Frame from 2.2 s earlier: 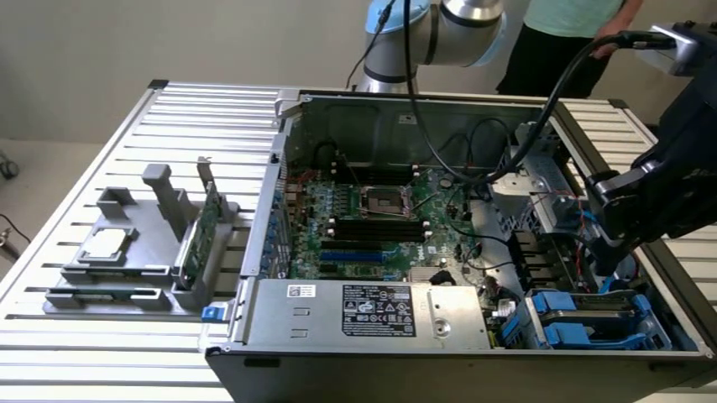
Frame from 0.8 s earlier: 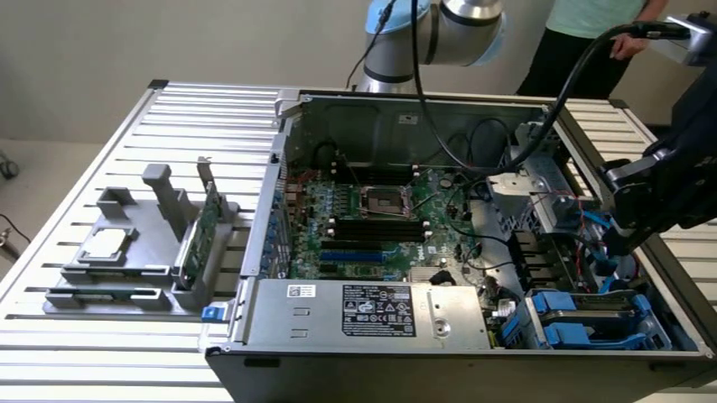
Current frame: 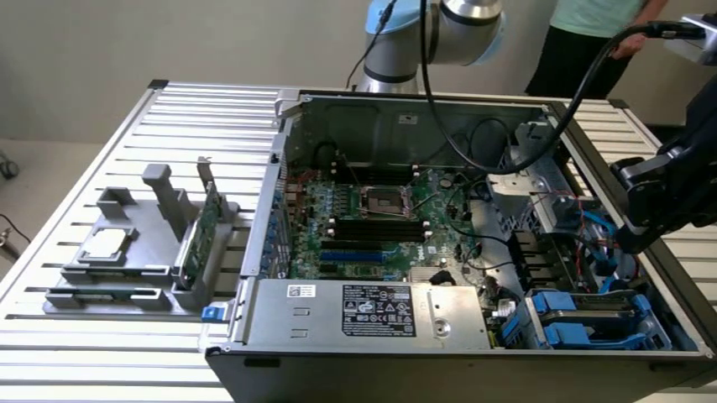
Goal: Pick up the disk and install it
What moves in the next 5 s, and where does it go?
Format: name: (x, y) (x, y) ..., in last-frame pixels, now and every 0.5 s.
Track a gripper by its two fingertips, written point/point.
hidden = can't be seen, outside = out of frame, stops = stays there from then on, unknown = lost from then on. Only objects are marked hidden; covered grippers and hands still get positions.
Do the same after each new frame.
gripper: (624, 251)/(623, 251) (627, 253)/(626, 253) (631, 254)/(630, 254) (634, 258)/(634, 258) (628, 264)/(627, 263) (624, 267)/(624, 267) (623, 269)/(622, 269) (622, 271)/(621, 271) (623, 273)/(622, 273) (629, 277)/(629, 277) (636, 286)/(636, 286)

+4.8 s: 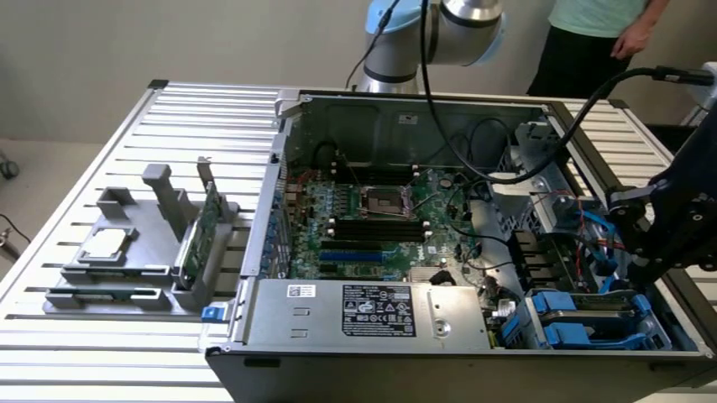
gripper: (633, 282)/(632, 282) (638, 289)/(638, 289) (637, 288)/(636, 288) (636, 286)/(635, 286) (639, 286)/(630, 283) (640, 287)/(628, 282) (644, 290)/(625, 281) (643, 292)/(624, 282) (642, 294)/(624, 283) stops

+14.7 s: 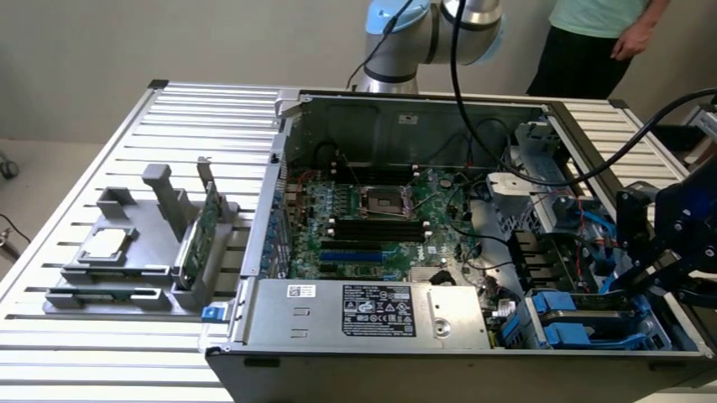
gripper: (626, 292)/(621, 287) (627, 292)/(621, 286) (628, 289)/(623, 284) (620, 291)/(615, 285) (613, 294)/(607, 288) (611, 298)/(605, 292) stops

